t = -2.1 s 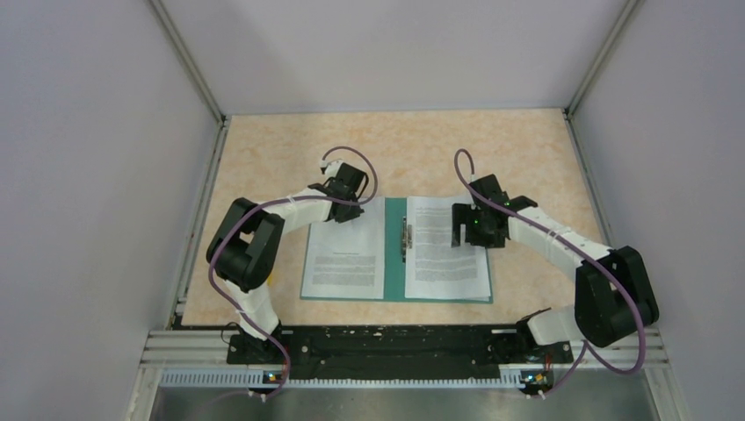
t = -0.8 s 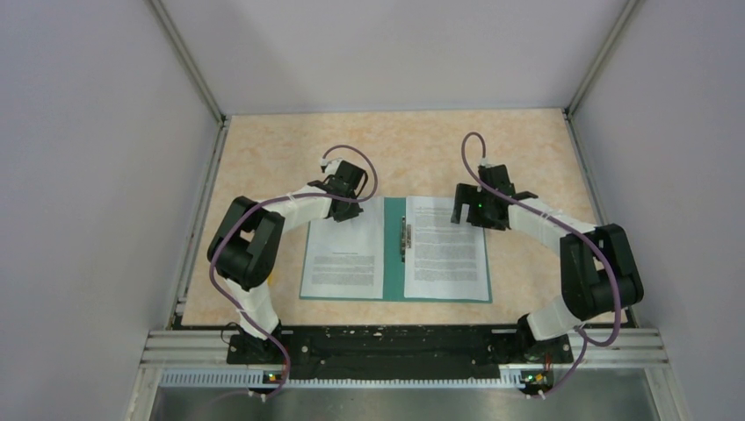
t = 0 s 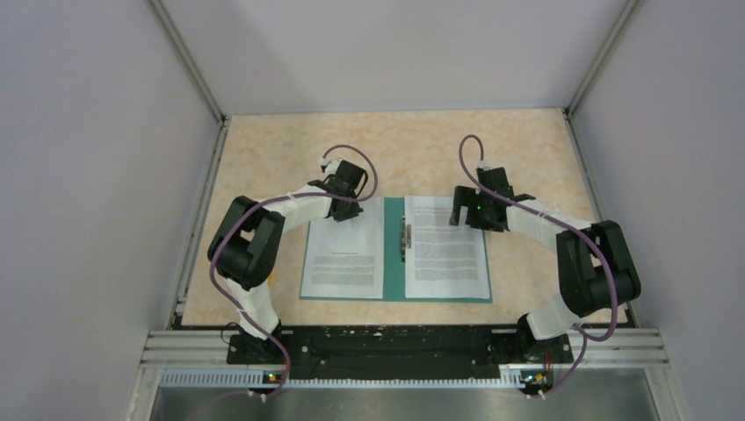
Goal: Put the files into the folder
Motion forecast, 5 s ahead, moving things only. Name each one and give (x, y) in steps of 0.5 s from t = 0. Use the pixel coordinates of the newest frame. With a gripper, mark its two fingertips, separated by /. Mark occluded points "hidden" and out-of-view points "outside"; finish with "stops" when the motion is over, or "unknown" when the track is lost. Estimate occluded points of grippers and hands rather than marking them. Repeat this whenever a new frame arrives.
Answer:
stack of printed pages: (446, 248) (446, 248) (446, 248) (446, 248) (446, 248) (446, 248) (446, 246) (444, 237) stops
robot's left gripper: (350, 215)/(351, 215) (349, 215)/(351, 214) (344, 210)/(351, 208) (319, 236)/(326, 233) (314, 245)/(321, 242) (314, 247)/(321, 244) (314, 247)/(320, 244) (316, 249)/(323, 247) (319, 255)/(325, 251) (314, 263)/(320, 258) (315, 265)/(320, 260)
robot's right gripper: (452, 222)/(481, 226) (452, 222)/(482, 226) (455, 221)/(485, 225) (430, 230)/(449, 229) (411, 238)/(418, 238) (408, 235)/(414, 235) (408, 236)/(410, 236) (409, 227)/(410, 227) (406, 225)/(407, 225) (405, 227)/(406, 226) (406, 231)/(407, 231)

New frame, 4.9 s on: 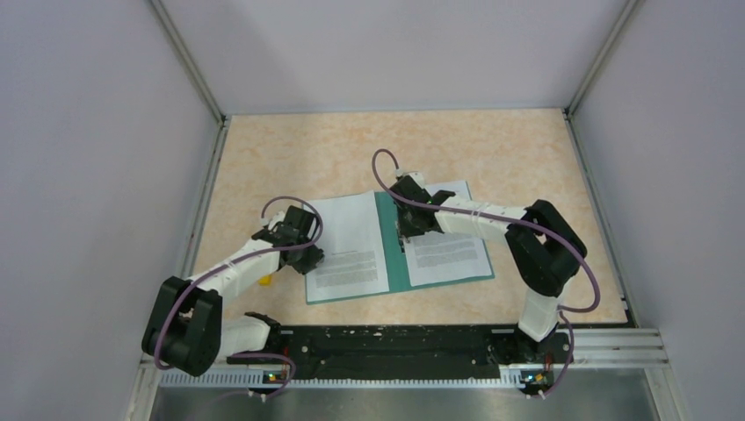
robot's left gripper: (315, 265)/(320, 260) (315, 265)/(321, 259) (316, 264)/(321, 259) (316, 264)/(321, 258) (316, 263)/(321, 258) (316, 261)/(321, 256) (316, 259)/(322, 253) (317, 254)/(322, 248) stops

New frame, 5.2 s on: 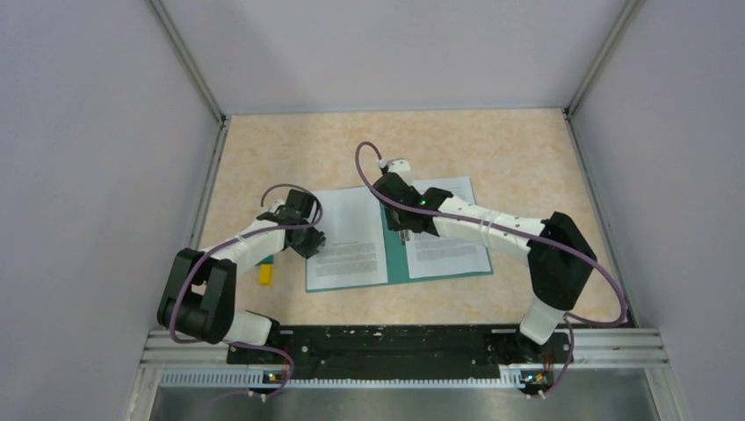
robot's right gripper: (394, 219)/(397, 218) (396, 223)/(398, 222) (398, 227)/(399, 226) (400, 226)/(400, 226) (403, 236)/(403, 236) (402, 239)/(402, 239) (404, 241)/(404, 241) (402, 242)/(402, 242) (401, 242)/(401, 242) (400, 242)/(400, 242) (398, 236)/(407, 234)

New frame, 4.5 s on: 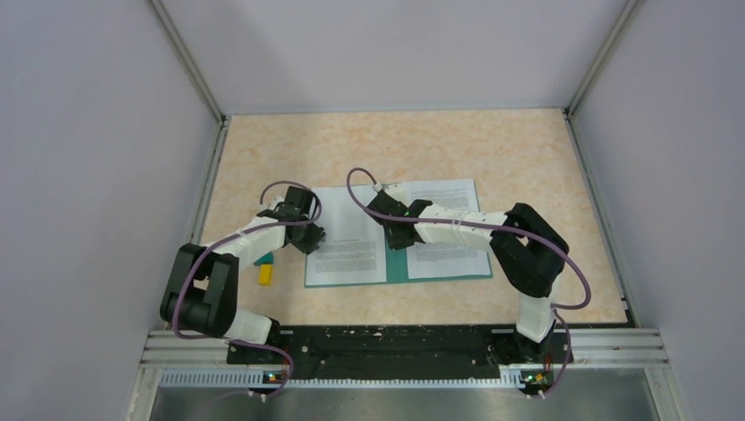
stack of printed pages: (443, 229) (443, 229) (443, 229) (443, 229) (446, 231) (448, 229) (454, 227) (454, 225) (452, 227) (438, 230) (422, 232)
half-printed white sheet: (346, 236) (346, 236) (346, 236) (346, 236) (348, 238) (350, 238) (356, 235) (357, 228) (356, 228) (345, 224) (338, 221)
robot's left gripper: (317, 246)/(321, 240) (308, 248)/(324, 233) (304, 218)/(328, 203) (303, 219)/(328, 207) (297, 221)/(321, 208) (294, 225)/(318, 211) (305, 231)/(327, 217) (322, 226)/(341, 212) (327, 217)/(344, 203) (326, 215)/(343, 201) (324, 207)/(341, 193)
robot's right gripper: (400, 242)/(400, 242) (398, 235)/(408, 232) (405, 222)/(411, 221) (400, 229)/(405, 228) (401, 232)/(405, 231) (404, 230)/(404, 230) (416, 222)/(416, 222) (416, 219)/(416, 219) (412, 227)/(412, 227) (396, 231)/(397, 231) (366, 232)/(369, 232)

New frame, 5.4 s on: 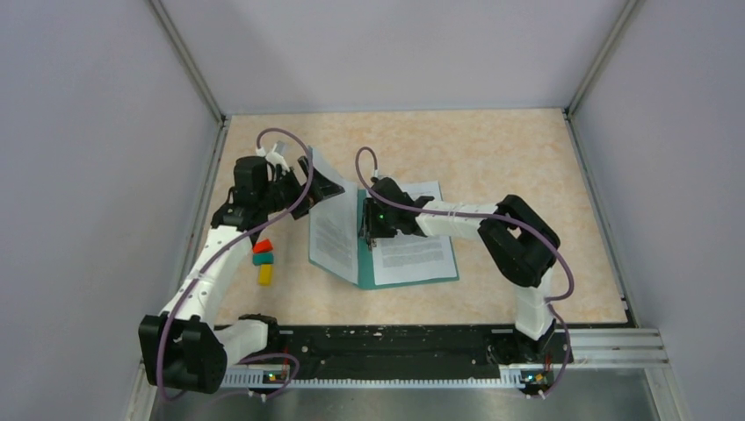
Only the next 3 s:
green folder: (380, 229) (392, 227) (408, 226) (411, 233) stops
half-printed white sheet: (334, 220) (348, 214) hidden hidden hidden hidden hidden
robot's left gripper: (324, 203)/(343, 189) (342, 192)/(361, 181) (395, 201)/(416, 192) (403, 218)/(425, 210) (369, 219)/(397, 214) (340, 209)/(372, 205) (329, 210)/(362, 205)
robot's right gripper: (360, 234)/(370, 234) (378, 206)/(396, 206) (430, 181)/(458, 182) (437, 203)/(472, 203) (430, 213)/(464, 215) (433, 206)/(467, 211) (437, 203)/(471, 208)

